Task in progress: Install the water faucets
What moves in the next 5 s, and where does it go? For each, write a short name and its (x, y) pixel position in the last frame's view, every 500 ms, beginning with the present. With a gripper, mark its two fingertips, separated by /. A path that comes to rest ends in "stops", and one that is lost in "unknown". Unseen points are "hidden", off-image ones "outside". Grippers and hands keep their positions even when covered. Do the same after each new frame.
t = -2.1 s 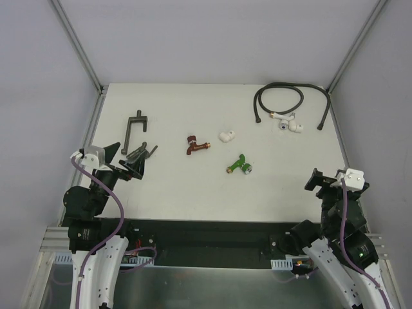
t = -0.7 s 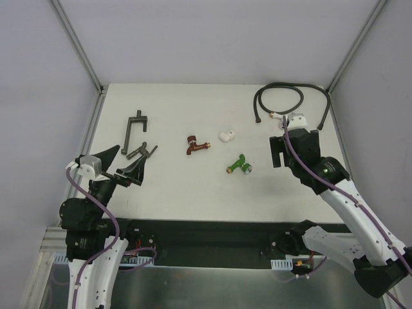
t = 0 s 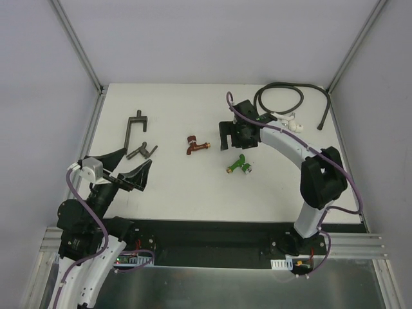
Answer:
green faucet: (239, 165) (239, 165) (240, 166) (243, 168) (246, 173) (248, 176) (248, 175) (247, 175) (234, 174) (217, 168) (215, 166)
robot's left gripper: (126, 147)/(150, 159) (127, 146)/(151, 155) (131, 142)/(154, 145) (134, 144)/(157, 149) (132, 144)/(155, 149) (131, 144)/(155, 149) (130, 144)/(153, 148) (129, 143)/(153, 147) (143, 135)/(163, 136) (183, 146)/(196, 143) (206, 158)/(217, 154)
robot's right gripper: (222, 149)/(242, 147) (223, 162)/(243, 161) (225, 165)/(239, 163) (221, 167)/(233, 164) (221, 172)/(233, 170) (234, 180)/(247, 177) (243, 182)/(255, 179) (244, 185)/(249, 184) (231, 180)/(235, 178) (219, 176)/(222, 172) (217, 173)/(220, 168)

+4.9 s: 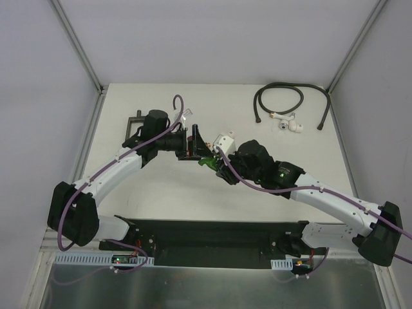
green faucet: (214, 166) (215, 167) (216, 166) (209, 160) (170, 126) (156, 131) (152, 134) stops
white elbow pipe fitting: (227, 136) (227, 136) (227, 136) (227, 136) (227, 136) (227, 136) (227, 136) (227, 136) (228, 136) (224, 147) (232, 166)
robot's left gripper: (203, 157)/(214, 154) (215, 162)/(222, 158) (219, 164)/(223, 162) (217, 159)/(219, 158) (173, 127)/(174, 126) (157, 134)/(158, 132) (156, 136)/(157, 135) stops
robot's right gripper: (217, 173)/(220, 168) (219, 173)/(222, 168) (220, 170)/(224, 165) (218, 173)/(226, 161) (226, 146)/(246, 138) (223, 132)/(242, 135) (225, 133)/(237, 140) (226, 127)/(239, 137) (226, 127)/(236, 133) (223, 142)/(230, 143) (229, 157)/(245, 154)

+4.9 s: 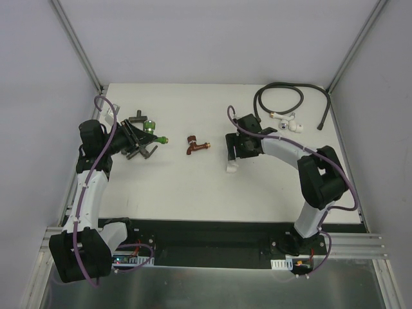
green faucet: (152, 135) (152, 135) (152, 135) (152, 135) (152, 135) (152, 135) (152, 135) (156, 137) (181, 151) (199, 157) (208, 154)
white elbow pipe fitting: (232, 166) (231, 166) (240, 174) (241, 174) (241, 174) (243, 173) (244, 171) (241, 165) (226, 158) (229, 161) (234, 159)
robot's left gripper: (154, 137)/(156, 135) (154, 137)/(156, 135) (155, 137)/(156, 135) (155, 137)/(156, 135) (155, 137)/(156, 135) (155, 137)/(156, 135) (155, 137)/(157, 135) (159, 138)/(161, 137) (184, 154)/(186, 153) (201, 159)/(203, 158) (210, 156)/(212, 155)
robot's right gripper: (229, 159)/(244, 156) (227, 159)/(245, 157) (236, 171)/(254, 168) (238, 169)/(254, 169) (236, 173)/(249, 174) (240, 176)/(253, 176) (244, 176)/(253, 175) (244, 170)/(251, 168) (228, 161)/(234, 158) (230, 166)/(236, 163) (234, 164)/(241, 162)

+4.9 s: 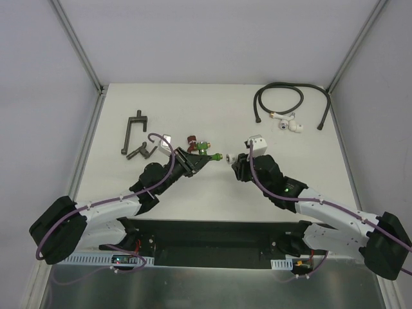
green faucet: (207, 154) (214, 151) (215, 152) (215, 152) (215, 153) (216, 153) (217, 153) (219, 154) (221, 154) stops
white elbow pipe fitting: (234, 159) (236, 158) (237, 157) (237, 157) (237, 157) (237, 157) (239, 158) (242, 158) stops
robot's left gripper: (209, 156)/(211, 156) (217, 154)/(219, 153) (219, 154)/(220, 154) (218, 154)/(219, 154) (218, 155)/(219, 155) (219, 154)/(220, 154) (220, 155)/(222, 154) (222, 157)/(223, 156) (224, 158)/(225, 157) stops

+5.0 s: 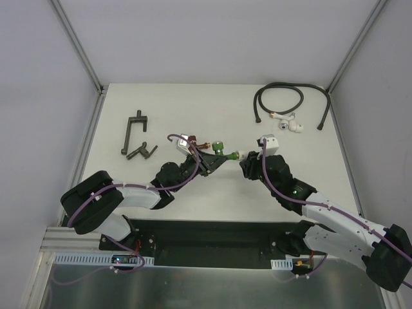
green faucet: (222, 153) (225, 153) (228, 153) (229, 157) (228, 159) (227, 161) (213, 163) (195, 162) (184, 162) (182, 166) (179, 168)
white elbow pipe fitting: (244, 156) (247, 156) (249, 156) (248, 160) (245, 165) (247, 176) (274, 195) (292, 201) (291, 199) (279, 192) (257, 178)
robot's left gripper: (226, 158)/(228, 157) (230, 157)/(232, 157) (232, 158)/(234, 159) (231, 160)/(234, 163) (230, 164)/(232, 168) (230, 166)/(231, 170) (215, 168)/(217, 170) (197, 164)/(200, 165) (187, 168)/(190, 168) (183, 171)/(186, 172) (181, 173)/(184, 174)
robot's right gripper: (241, 162)/(247, 161) (243, 163)/(250, 162) (244, 164)/(251, 163) (242, 168)/(249, 166) (239, 176)/(246, 174) (234, 174)/(234, 174) (231, 166)/(234, 165) (257, 165)/(278, 168) (286, 184)/(304, 197) (287, 196)/(296, 203) (244, 170)/(254, 174)

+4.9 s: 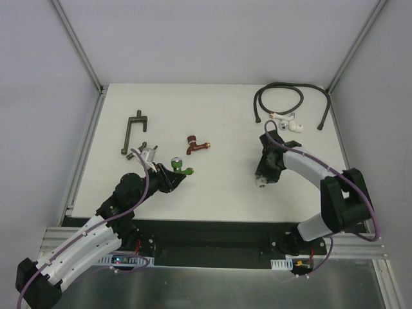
green faucet: (180, 168) (176, 169) (176, 169) (176, 170) (176, 171) (176, 171) (176, 171) (176, 171) (177, 171) (181, 167) (179, 153)
white elbow pipe fitting: (261, 181) (246, 171) hidden hidden hidden (233, 169) (233, 169) (232, 169) (231, 170) (222, 165) (210, 151)
robot's left gripper: (182, 173)/(185, 173) (178, 173)/(181, 174) (178, 176)/(182, 176) (178, 175)/(181, 176) (178, 176)/(182, 176) (179, 176)/(182, 176) (179, 176)/(182, 176) (179, 176)/(182, 176) (179, 176)/(183, 176) (184, 172)/(187, 172) (182, 154)/(184, 153)
robot's right gripper: (259, 178)/(267, 181) (232, 169)/(252, 175) (224, 174)/(243, 176) (229, 175)/(248, 172) (209, 184)/(226, 177) (222, 167)/(238, 162) (232, 166)/(244, 164) (229, 174)/(239, 171) (227, 172)/(236, 169) (222, 172)/(230, 167) (204, 152)/(209, 142)

